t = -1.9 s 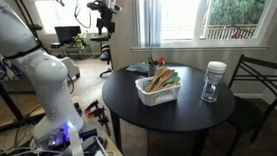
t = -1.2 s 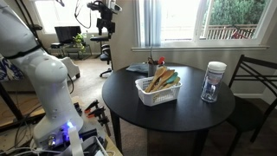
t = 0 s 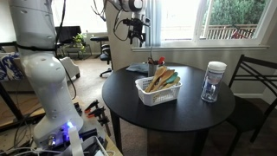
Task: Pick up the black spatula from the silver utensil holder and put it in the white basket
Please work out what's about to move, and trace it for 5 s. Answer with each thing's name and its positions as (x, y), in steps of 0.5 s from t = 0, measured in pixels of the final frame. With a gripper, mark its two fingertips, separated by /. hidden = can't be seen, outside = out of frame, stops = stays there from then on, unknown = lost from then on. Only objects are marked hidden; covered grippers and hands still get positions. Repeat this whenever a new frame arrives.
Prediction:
gripper: (140, 47)/(131, 45) (150, 48)/(141, 47) (154, 50)/(145, 49) (154, 48)/(145, 48) (155, 48)/(145, 48) (156, 48)/(147, 48) (159, 49)/(150, 50) (157, 51)/(149, 52) (155, 52)/(149, 52) (153, 56)/(151, 56) (152, 56)/(152, 56)

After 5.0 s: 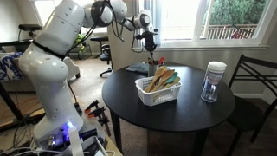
black spatula: (153, 61) (153, 61) (154, 60) (155, 60) (155, 60) (155, 59) (154, 58) (153, 53) (148, 48) (145, 49) (144, 54)
gripper: (152, 56)/(152, 56) (153, 54)/(149, 54) (155, 51)/(147, 52) (156, 49)/(148, 50) (157, 50)/(151, 50) (156, 51)/(154, 51) (154, 51)/(154, 51) (151, 44)/(150, 44) (143, 32)/(143, 32) (141, 36)/(140, 36) (141, 42)/(141, 42)

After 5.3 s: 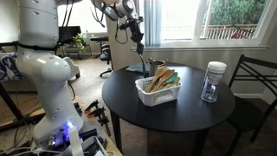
black spatula: (142, 59) (144, 61) (144, 54) (144, 48) (144, 42) (145, 48) (145, 55) (146, 59) (146, 65) (148, 67) (151, 69)
gripper: (140, 47)/(140, 47) (141, 48)/(140, 48) (140, 44)/(139, 44) (136, 33)/(136, 34) (137, 29)/(137, 29) (140, 34)/(139, 34) (142, 41)/(142, 41) (146, 44)/(145, 44) (148, 50)/(148, 50) (151, 53)/(151, 53) (156, 56)/(155, 56)

